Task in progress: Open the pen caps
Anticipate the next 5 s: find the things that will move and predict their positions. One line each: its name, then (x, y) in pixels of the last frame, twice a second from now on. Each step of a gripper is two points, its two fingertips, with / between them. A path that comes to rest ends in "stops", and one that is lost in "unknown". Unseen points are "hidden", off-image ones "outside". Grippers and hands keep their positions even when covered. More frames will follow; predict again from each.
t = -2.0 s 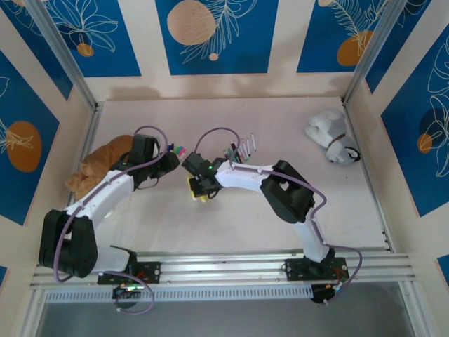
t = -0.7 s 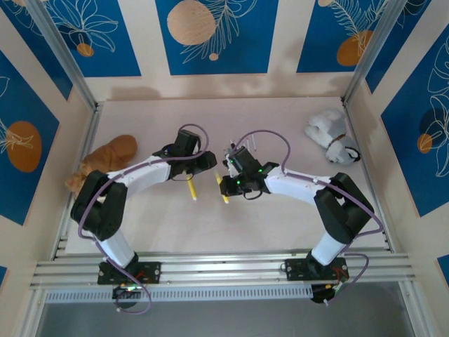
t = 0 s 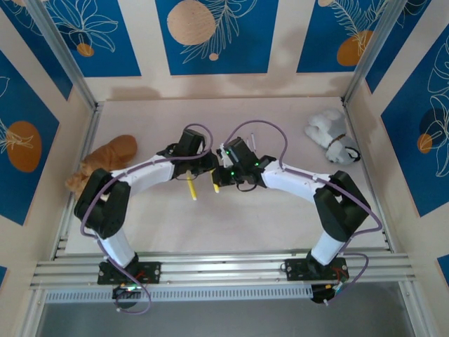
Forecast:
yellow marker: (214, 178) (228, 206) (230, 186) (224, 168) stops
robot's left gripper: (215, 164)/(217, 163) (203, 153)/(205, 152) (205, 154)/(207, 153) (198, 160)/(200, 159) (200, 160)/(202, 159) (200, 162)/(202, 161) (197, 164)/(201, 163) (188, 141)/(194, 139) (163, 159)/(172, 155) (159, 171)/(166, 166) (161, 171)/(167, 167)
robot's right gripper: (214, 179)/(215, 179) (229, 219)/(230, 218) (235, 186)/(236, 186) (220, 164)/(220, 164) (223, 165)/(229, 164) (227, 166)/(235, 164) (232, 170)/(240, 169) (222, 181)/(233, 178) (194, 190)/(204, 186) (189, 195)/(198, 191) (192, 195)/(197, 192)

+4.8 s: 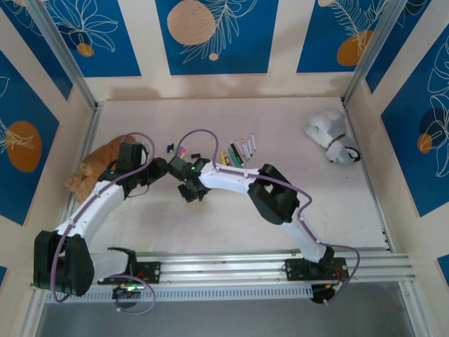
yellow marker: hidden hidden hidden hidden (208, 182) (209, 179) (216, 194) (222, 204) (217, 168) (220, 171) (223, 170)
robot's left gripper: (160, 171)/(166, 167) (165, 171)/(170, 167) (190, 171)/(197, 167) (201, 168)/(208, 165) (204, 167)/(210, 164) (208, 164)/(209, 163) (206, 165)/(208, 164) (199, 148)/(201, 147) (184, 164)/(186, 163) (184, 166)/(187, 165) (188, 166)/(190, 165)
robot's right gripper: (191, 196)/(198, 192) (198, 193)/(198, 193) (217, 200)/(217, 199) (216, 194)/(217, 194) (213, 188)/(214, 188) (209, 188)/(217, 186) (210, 185)/(210, 185) (226, 210)/(227, 209) (218, 172)/(218, 172) (221, 173)/(222, 173) (221, 172)/(230, 170)

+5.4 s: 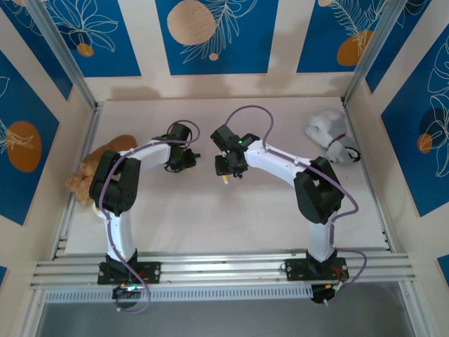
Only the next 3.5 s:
robot's left gripper: (187, 166)/(191, 165) (178, 162)/(189, 158) (152, 154)/(177, 150) (127, 163)/(153, 162) stops
robot's right gripper: (221, 171)/(231, 169) (224, 174)/(237, 172) (239, 181)/(263, 174) (254, 176)/(280, 171) (279, 172)/(305, 171) (291, 160)/(315, 163) (283, 160)/(306, 159) (283, 157)/(305, 156)

